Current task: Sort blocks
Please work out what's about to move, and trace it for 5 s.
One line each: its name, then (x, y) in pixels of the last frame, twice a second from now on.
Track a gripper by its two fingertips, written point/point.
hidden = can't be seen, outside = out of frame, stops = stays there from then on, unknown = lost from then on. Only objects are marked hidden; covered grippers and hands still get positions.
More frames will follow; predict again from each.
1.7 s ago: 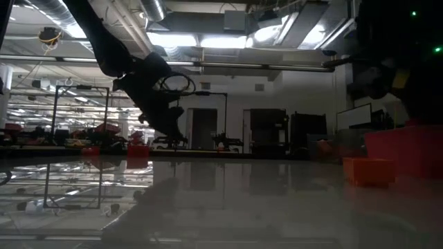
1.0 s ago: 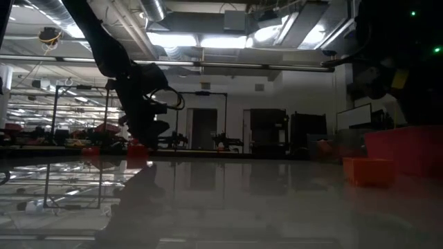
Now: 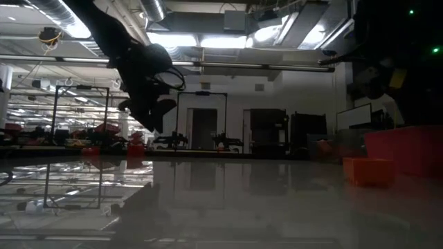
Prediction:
large red block: (136, 150) (136, 150) (136, 150) (136, 150) (135, 152) (137, 152) (144, 150) (163, 141) (191, 104) (218, 41) (221, 9)
robot's left gripper: (154, 131)/(161, 132) (135, 136)/(143, 137) (131, 137)/(140, 138) (131, 137)/(140, 138) (128, 148)/(137, 150) (134, 152)/(141, 154) (140, 158)/(143, 158) (160, 145)/(163, 141) (191, 114)/(192, 106) (215, 51)/(211, 38) (223, 7)/outside
robot's right gripper: (439, 141)/(413, 126) (439, 143)/(414, 129) (439, 143)/(414, 129) (439, 143)/(414, 129) (438, 144)/(413, 129) (436, 145)/(411, 131) (428, 148)/(405, 134) (399, 126)/(381, 117) (318, 78)/(307, 82) (241, 17)/(236, 25) outside/(227, 5)

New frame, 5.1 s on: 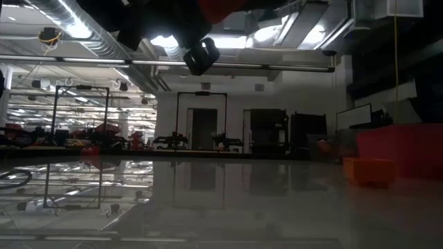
large red block: (220, 4) (227, 11) (279, 45) (366, 97) (390, 90) (404, 86) hidden hidden hidden hidden hidden
robot's left gripper: (223, 7)/outside (229, 15)/outside (225, 70)/(220, 42) (202, 117)/(204, 100) (202, 119)/(205, 104) (194, 119)/(195, 102) (49, 103)/(39, 88) (15, 106)/(22, 111) outside/(3, 131) outside/(0, 139) outside/(11, 147)
robot's right gripper: outside/(227, 2) outside (280, 30)/(273, 40) (381, 91)/(371, 94) (414, 77)/(406, 78) (419, 77)/(406, 78) (418, 77)/(401, 78) (398, 74)/(384, 79) (398, 74)/(384, 79) (397, 74)/(383, 79) (389, 75)/(376, 78)

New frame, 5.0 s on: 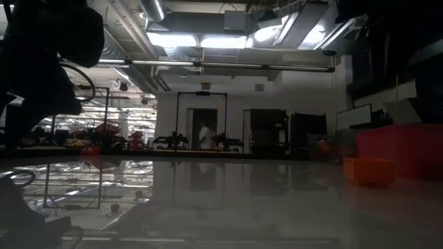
robot's left gripper: outside/(11, 147) outside outside outside outside outside outside (2, 158)/outside (7, 131)/outside outside outside
robot's right gripper: (389, 75)/(376, 78) (385, 75)/(372, 78) (379, 73)/(367, 77) (379, 73)/(366, 77) (378, 73)/(366, 77) (377, 72)/(365, 76) (377, 72)/(364, 76) (377, 72)/(364, 76) stops

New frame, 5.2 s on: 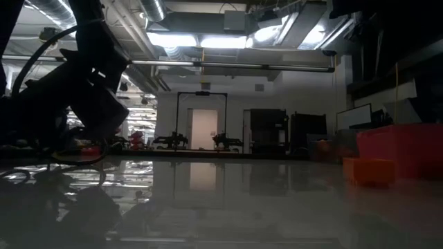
small orange block: hidden (1, 155) (89, 150) (231, 95) (303, 74) (315, 97) (314, 112) (319, 116) (325, 112) (325, 108) (318, 106)
robot's left gripper: outside outside (65, 153)/(61, 152) (269, 88)/(271, 84) (301, 64)/(304, 61) (315, 93)/(319, 91) (312, 110)/(316, 108) (317, 111)/(324, 107) (323, 109)/(330, 105) (323, 103)/(330, 98) (316, 101)/(322, 97)
robot's right gripper: (380, 72)/(367, 77) (380, 72)/(367, 77) (389, 74)/(373, 78) (410, 71)/(390, 72) outside/(435, 58) outside/(441, 57) outside/(435, 57) (389, 44)/(382, 40) (346, 57)/(356, 50) (322, 75)/(333, 73) (322, 87)/(332, 86)

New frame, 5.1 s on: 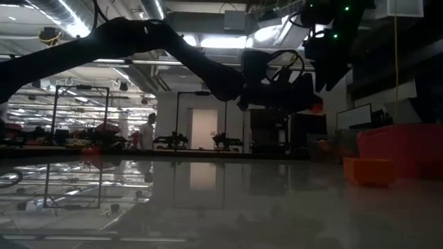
small red block: (91, 151) (91, 151) (91, 151) (91, 151) (91, 151) (91, 151) (91, 151) (91, 151) (90, 151) (92, 152) (104, 153)
robot's left gripper: (314, 101)/(321, 97) (315, 105)/(321, 101) (317, 102)/(323, 98) (319, 100)/(325, 95) (310, 87)/(315, 80) (190, 96)/(196, 96) (121, 119)/(127, 122) (97, 141)/(104, 145) (92, 143)/(99, 148) (95, 149)/(101, 152) (111, 145)/(114, 147)
robot's right gripper: (318, 88)/(328, 87) (314, 98)/(323, 95) (317, 97)/(326, 94) (349, 101)/(359, 94) (346, 103)/(356, 98) (337, 100)/(344, 97) (331, 90)/(333, 89) (329, 79)/(330, 79) stops

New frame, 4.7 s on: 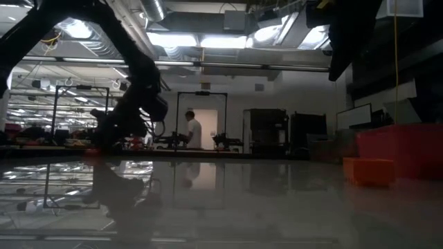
small red block: (94, 152) (111, 154) (111, 154) (111, 154) (115, 154) (120, 154) (125, 154) (127, 154) hidden hidden hidden
robot's left gripper: (99, 149)/(103, 151) (118, 135)/(121, 137) (116, 130)/(120, 132) (102, 138)/(112, 144) (92, 147)/(100, 152) (111, 154)/(122, 157) (120, 155)/(129, 158) (126, 156)/(131, 157) (193, 143)/(198, 136) (289, 4)/outside outside
robot's right gripper: (331, 77)/(332, 77) (331, 77)/(332, 77) (333, 77)/(334, 78) (334, 77)/(334, 78) (334, 77)/(334, 78) (334, 77)/(334, 78) (334, 77)/(334, 78) (346, 70)/(342, 73) (372, 32)/(359, 37) outside outside

